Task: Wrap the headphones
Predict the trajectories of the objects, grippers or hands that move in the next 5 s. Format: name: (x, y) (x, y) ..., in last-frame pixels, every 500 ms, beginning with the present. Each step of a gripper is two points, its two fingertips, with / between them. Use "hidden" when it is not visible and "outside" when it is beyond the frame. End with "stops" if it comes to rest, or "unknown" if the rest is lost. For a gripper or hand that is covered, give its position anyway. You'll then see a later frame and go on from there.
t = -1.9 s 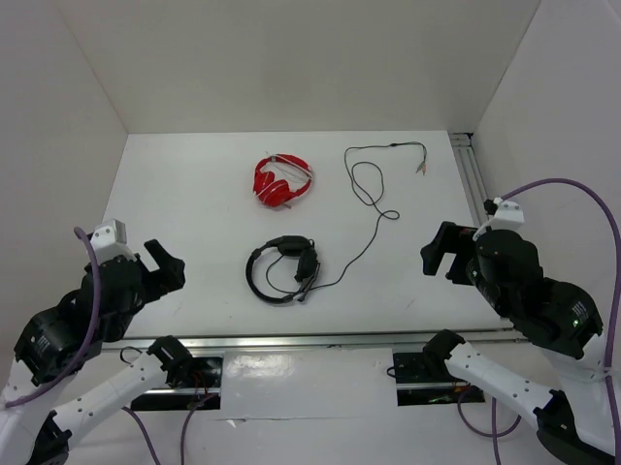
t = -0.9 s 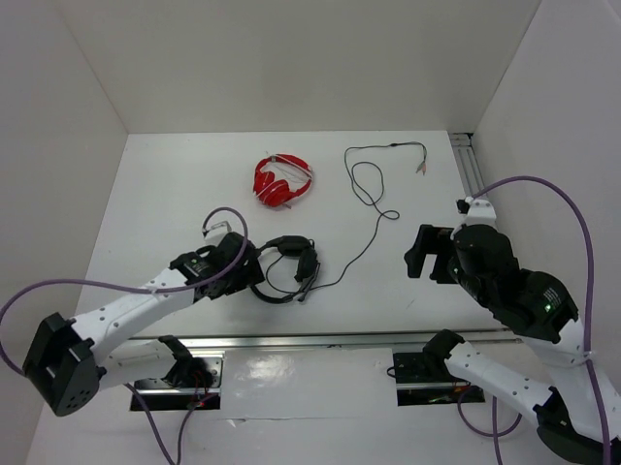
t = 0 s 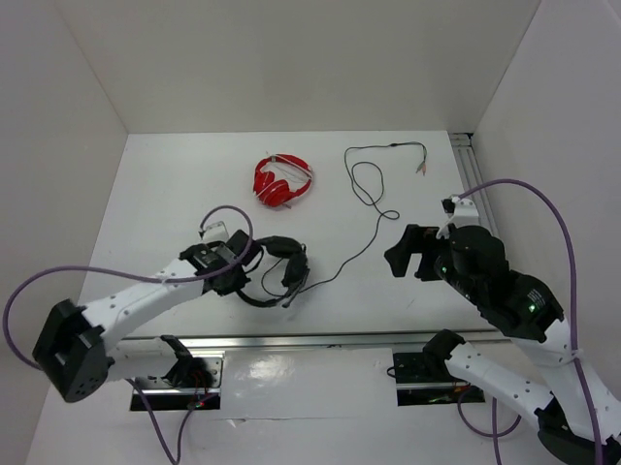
black headset with cable: (273, 270) (241, 186) (240, 202) (241, 214) (240, 220) (240, 230) (254, 248) (264, 249) (255, 239) (259, 237) (267, 225)
robot's left gripper: (235, 281)/(235, 281) (191, 192)/(191, 192) (191, 204)/(191, 204) (191, 212)/(191, 212) (193, 217)/(193, 217) (190, 225)/(190, 225) (215, 239)/(215, 239) (243, 250)/(243, 250) (193, 235)/(193, 235) (222, 251)/(222, 251) (235, 245)/(235, 245)
robot's right gripper: (386, 252)/(421, 252) (336, 257)/(357, 242) (289, 284)/(311, 260) (292, 262)/(320, 238) (314, 220)/(317, 218) (328, 222)/(328, 222) (331, 221)/(331, 221) (343, 226)/(343, 226) (332, 232)/(332, 232) (303, 249)/(303, 249) (286, 253)/(288, 250)

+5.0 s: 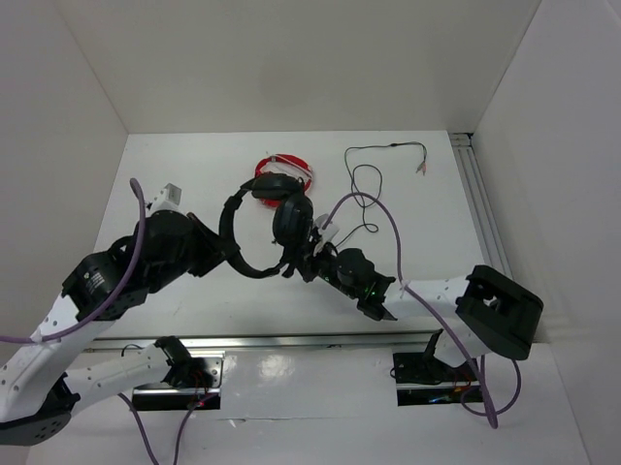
black headset with cable: (268, 224) (255, 198) (239, 207) (243, 232) (273, 248) (281, 246) (280, 270) (276, 276) (259, 243) (247, 215) (245, 215)
robot's left gripper: (236, 245)/(236, 245) (222, 225)/(222, 225) (198, 235)/(198, 235) (199, 246)/(199, 246) (236, 250)/(236, 250) (239, 245)/(239, 245) (240, 254)/(240, 254) (239, 274)/(239, 274) (216, 239)/(216, 239) (204, 221)/(204, 221) (204, 221)/(204, 221)
robot's right gripper: (286, 252)/(287, 252) (265, 281)/(265, 281) (256, 293)/(256, 293) (282, 259)/(282, 259) (308, 226)/(308, 226) (314, 211)/(316, 210) (325, 204)/(327, 203) (303, 233)/(310, 227) (337, 212)/(366, 202) (312, 246)/(335, 229) (296, 237)/(318, 221)

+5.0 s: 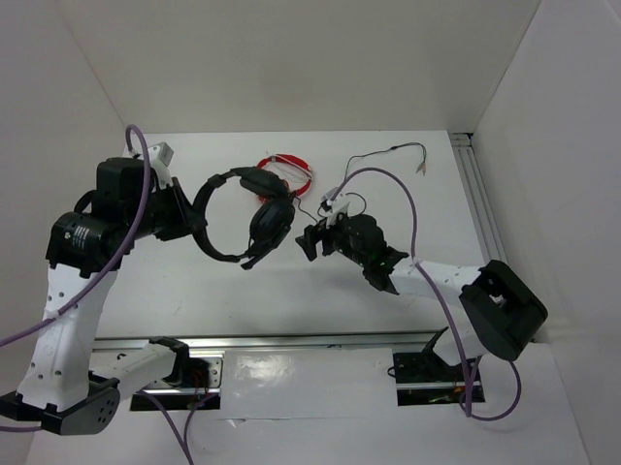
black headset with cable: (245, 215) (241, 220) (273, 270) (291, 295) (290, 280) (287, 249) (283, 213) (221, 176) (225, 206) (249, 235) (282, 246)
robot's left gripper: (204, 221)/(204, 221) (199, 225)/(199, 225) (233, 269)/(233, 269) (256, 283)/(256, 283) (253, 268)/(253, 268) (249, 240)/(249, 240) (243, 218)/(243, 218) (184, 192)/(184, 192) (186, 216)/(186, 216) (208, 238)/(208, 238) (240, 244)/(240, 244)
robot's right gripper: (297, 238)/(319, 222) (308, 216)/(308, 216) (347, 156)/(347, 156) (312, 170)/(312, 170) (327, 178)/(327, 178) (282, 244)/(282, 244) (245, 267)/(247, 265) (266, 291)/(266, 291) (255, 297)/(255, 297) (264, 243)/(264, 243) (312, 177)/(312, 177)

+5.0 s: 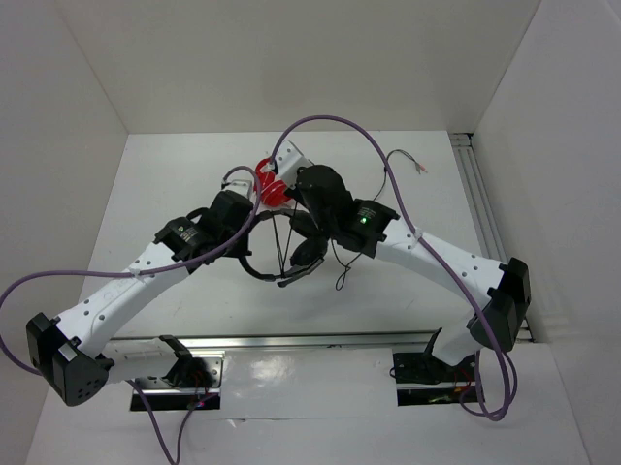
black headset with cable: (282, 246) (287, 258) (286, 260) (255, 205) (222, 154) (232, 221) (272, 251) (287, 259) (262, 230) (229, 187) (231, 203)
robot's left gripper: (244, 245)/(244, 245) (255, 247)/(255, 247) (245, 240)/(245, 240) (216, 211)/(216, 211) (181, 170)/(181, 170) (193, 235)/(193, 235) (236, 248)/(236, 248) (256, 256)/(256, 256) (233, 231)/(233, 231) (174, 189)/(174, 189) (191, 209)/(191, 209)
robot's right gripper: (313, 177)/(313, 177) (305, 181)/(305, 180) (274, 223)/(277, 219) (265, 253)/(269, 250) (277, 292)/(277, 292) (251, 284)/(251, 284) (311, 174)/(311, 174) (312, 188)/(314, 185) (258, 265)/(263, 259) (271, 291)/(275, 287) (274, 296)/(274, 296)

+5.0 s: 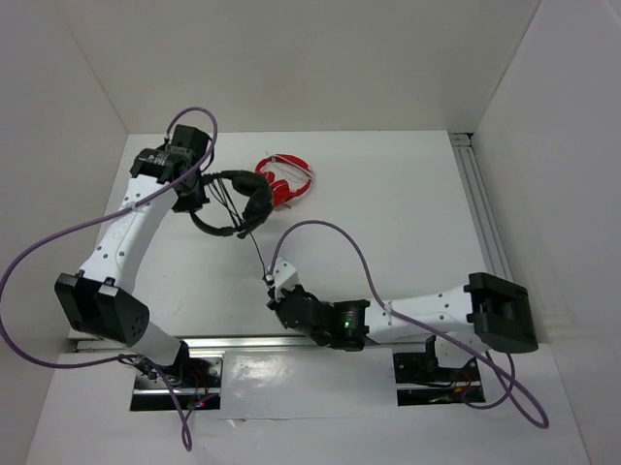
black headset with cable: (231, 203) (244, 236) (274, 259) (310, 277) (285, 285) (265, 255) (257, 237) (253, 232) (256, 233) (255, 236) (254, 240)
robot's left gripper: (191, 209)/(191, 209) (206, 238)/(206, 238) (244, 256)/(244, 256) (267, 256)/(267, 256) (240, 262)/(240, 262) (226, 242)/(226, 242) (209, 231)/(209, 231) (204, 229)/(204, 229) (205, 231)/(205, 231) (206, 234)/(206, 234) (207, 237)/(207, 237)
robot's right gripper: (273, 296)/(273, 296) (275, 252)/(275, 252) (332, 191)/(332, 191) (331, 196)/(331, 196) (287, 220)/(290, 216) (258, 252)/(262, 248) (264, 258)/(266, 256) (272, 270)/(274, 267) (254, 282)/(263, 269) (243, 261)/(267, 243) (247, 257)/(261, 246)

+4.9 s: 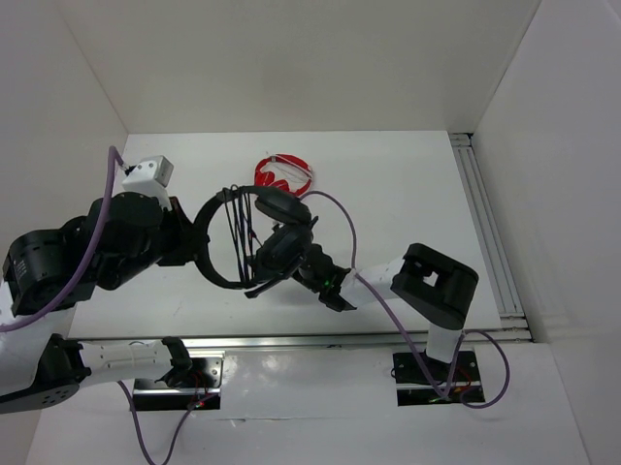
black headset with cable: (255, 238) (250, 245) (251, 231) (241, 204) (258, 258) (288, 282) (291, 283) (280, 266) (266, 259) (236, 236) (212, 192)
robot's left gripper: (207, 236)/(207, 236) (203, 239)/(203, 239) (205, 234)/(205, 234) (199, 207)/(199, 207) (216, 254)/(216, 254) (254, 274)/(254, 274) (250, 268)/(250, 268) (239, 255)/(239, 255) (226, 244)/(226, 244) (191, 249)/(191, 249) (185, 206)/(185, 206)
robot's right gripper: (245, 257)/(264, 242) (254, 253)/(254, 253) (263, 264)/(263, 264) (265, 321)/(265, 321) (280, 269)/(280, 269) (298, 228)/(298, 228) (308, 223)/(308, 223) (320, 210)/(333, 197) (340, 197)/(366, 185) (325, 215)/(360, 209) (306, 254)/(339, 243)

